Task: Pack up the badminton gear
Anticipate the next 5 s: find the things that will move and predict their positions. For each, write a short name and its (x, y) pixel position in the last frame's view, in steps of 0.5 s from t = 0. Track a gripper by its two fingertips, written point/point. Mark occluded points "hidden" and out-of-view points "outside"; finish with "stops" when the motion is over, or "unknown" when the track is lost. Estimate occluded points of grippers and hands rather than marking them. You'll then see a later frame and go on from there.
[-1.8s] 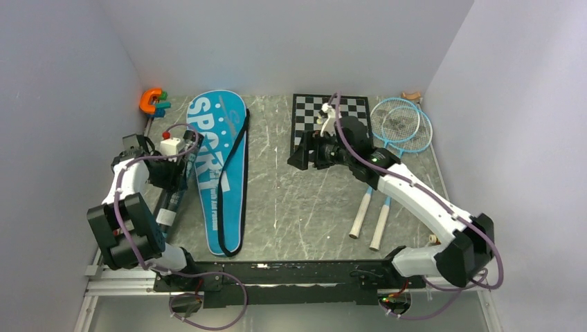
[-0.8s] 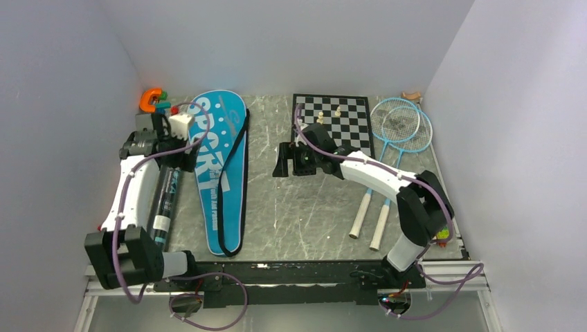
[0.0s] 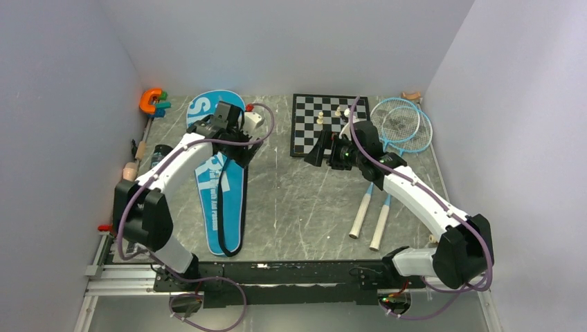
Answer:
blue racket bag: (218, 165) (218, 165) (218, 165) (218, 165) (218, 165) (219, 165) (227, 163) (248, 159) (249, 163) stops
robot's left gripper: (229, 148)/(249, 163) (237, 166)/(252, 177) (235, 163)/(247, 169) (239, 165)/(249, 171) (241, 166)/(245, 168) (243, 166)/(244, 167) (246, 166)/(246, 166) (255, 153)/(255, 153) (257, 160)/(257, 160) (258, 163)/(258, 163) (259, 165)/(259, 165)
robot's right gripper: (305, 159)/(326, 162) (307, 162)/(328, 165) (308, 163)/(327, 166) (309, 164)/(327, 166) (309, 165)/(325, 167) (311, 164)/(326, 166) (312, 164)/(326, 165) (289, 163)/(306, 164) (266, 160)/(281, 161) (266, 154)/(279, 157) (268, 151)/(280, 153)

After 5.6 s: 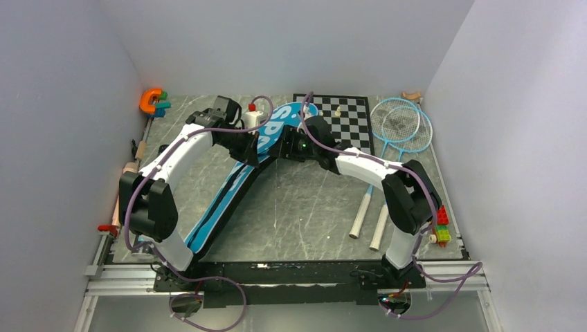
blue racket bag: (249, 168) (250, 169) (250, 172) (252, 172) (263, 166) (263, 171) (260, 172) (254, 175) (249, 170) (252, 166) (253, 171)
robot's left gripper: (259, 166)/(259, 166) (258, 165)/(258, 165) (256, 163)/(256, 163) (248, 153)/(248, 153) (244, 151)/(249, 152) (239, 136)/(252, 140) (239, 142)/(256, 150) (244, 142)/(258, 150) (248, 132)/(250, 133) (242, 119)/(242, 119) (239, 137)/(239, 137)
robot's right gripper: (268, 153)/(281, 156) (270, 158)/(283, 161) (270, 162)/(281, 163) (279, 166)/(287, 167) (278, 140)/(278, 140) (273, 146)/(273, 146) (269, 148)/(269, 148) (264, 151)/(264, 151) (258, 147)/(258, 147) (275, 131)/(275, 131) (279, 153)/(279, 153)

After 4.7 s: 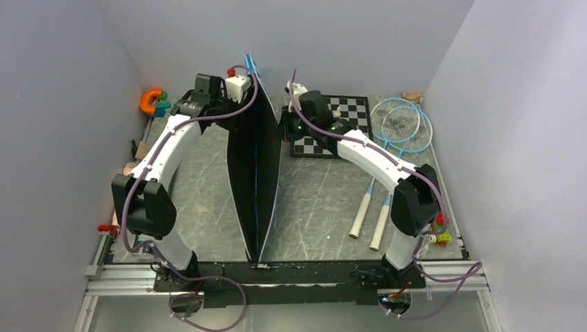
blue racket bag: (254, 165) (252, 177) (249, 177) (249, 178) (250, 179) (250, 180) (253, 178) (256, 172) (256, 172) (256, 175) (255, 183)
blue badminton racket: (380, 166) (380, 166) (380, 166) (380, 166) (380, 166) (382, 167) (365, 160) (327, 188) (307, 202) (297, 204) (281, 186)
robot's left gripper: (242, 124)/(242, 124) (237, 138)/(237, 138) (235, 140)/(235, 140) (234, 141)/(234, 141) (236, 142)/(236, 142) (236, 143)/(236, 143) (238, 143)/(238, 143) (242, 137)/(242, 137) (243, 135)/(243, 135) (245, 140)/(245, 140) (247, 148)/(247, 148)
robot's right gripper: (276, 133)/(276, 133) (279, 154)/(282, 154) (311, 132)/(329, 136) (372, 158)/(386, 166) (372, 174)/(378, 178) (375, 177)/(375, 177) (364, 174)/(364, 174) (328, 203)/(328, 203) (317, 218)/(318, 218) (301, 214)/(301, 214) (279, 191)/(279, 191)

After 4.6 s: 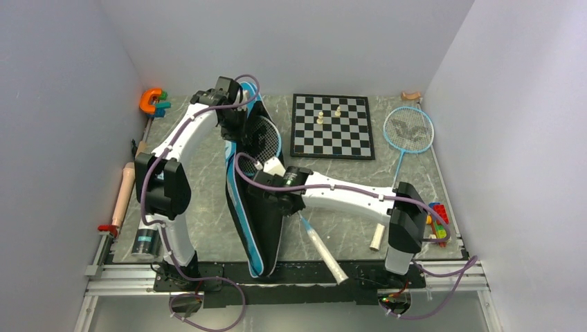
blue badminton racket: (293, 195) (276, 182) (266, 173) (263, 180) (261, 188) stops
blue badminton racket: (395, 175) (395, 175) (395, 175) (395, 175) (395, 175) (395, 175) (395, 175) (395, 175) (386, 175) (354, 185) (329, 202)
robot's right gripper: (295, 205)/(295, 205) (273, 186)/(273, 186) (267, 179)/(267, 178) (254, 177)/(258, 176) (263, 159)/(278, 157) (361, 139)/(381, 150) (391, 166)/(406, 177) (391, 174)/(398, 180) (384, 178)/(384, 178) (357, 169)/(357, 169) (329, 201)/(329, 201)

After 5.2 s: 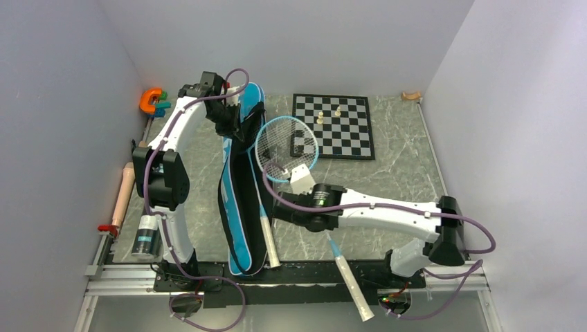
blue racket bag: (245, 181) (245, 181) (245, 182) (246, 187) (250, 183) (251, 185) (254, 189) (254, 189) (254, 189) (260, 188) (258, 183)
blue badminton racket: (320, 214) (302, 219) (290, 204) (271, 189) (270, 177) (264, 183) (268, 189) (269, 190) (269, 190) (269, 190) (263, 186)
robot's left gripper: (244, 141)/(244, 141) (243, 140)/(243, 140) (245, 143)/(245, 143) (249, 147)/(249, 147) (252, 144)/(252, 144) (253, 145)/(253, 145) (256, 149)/(256, 149) (256, 149)/(256, 149) (256, 149)/(256, 149) (256, 147)/(265, 147) (255, 174)/(265, 176)
robot's right gripper: (319, 213)/(319, 213) (295, 217)/(296, 217) (287, 198)/(287, 198) (268, 188)/(268, 188) (269, 172)/(269, 172) (252, 173)/(256, 171) (255, 170)/(268, 167) (273, 172)/(291, 171) (274, 187)/(277, 187) (272, 179)/(272, 179) (266, 169)/(266, 169)

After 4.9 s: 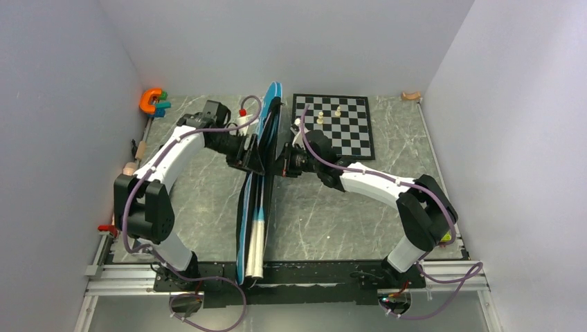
blue racket bag: (259, 183) (257, 182) (256, 182) (263, 183) (269, 183) (273, 183) (273, 183) (273, 183) (262, 175) (256, 175) (256, 175)
blue badminton racket: (264, 186) (259, 186) (256, 186) (262, 187) (268, 188) (272, 189) (272, 189) (272, 188) (260, 181) (254, 181) (254, 181)
robot's left gripper: (255, 172)/(265, 173) (262, 174)/(270, 182) (260, 175)/(267, 182) (245, 153)/(256, 166) (252, 178)/(263, 191) (264, 186)/(272, 200) (272, 188)/(282, 206) (272, 189)/(277, 195) (258, 184)/(258, 184) (251, 184)/(251, 184) (252, 184)/(252, 184)
robot's right gripper: (267, 170)/(267, 170) (261, 166)/(261, 166) (262, 167)/(262, 167) (276, 170)/(276, 170) (279, 171)/(279, 171) (279, 171)/(279, 171) (276, 170)/(276, 170) (277, 170)/(277, 170) (289, 152)/(300, 156) (316, 124)/(327, 130) (306, 119)/(312, 124)

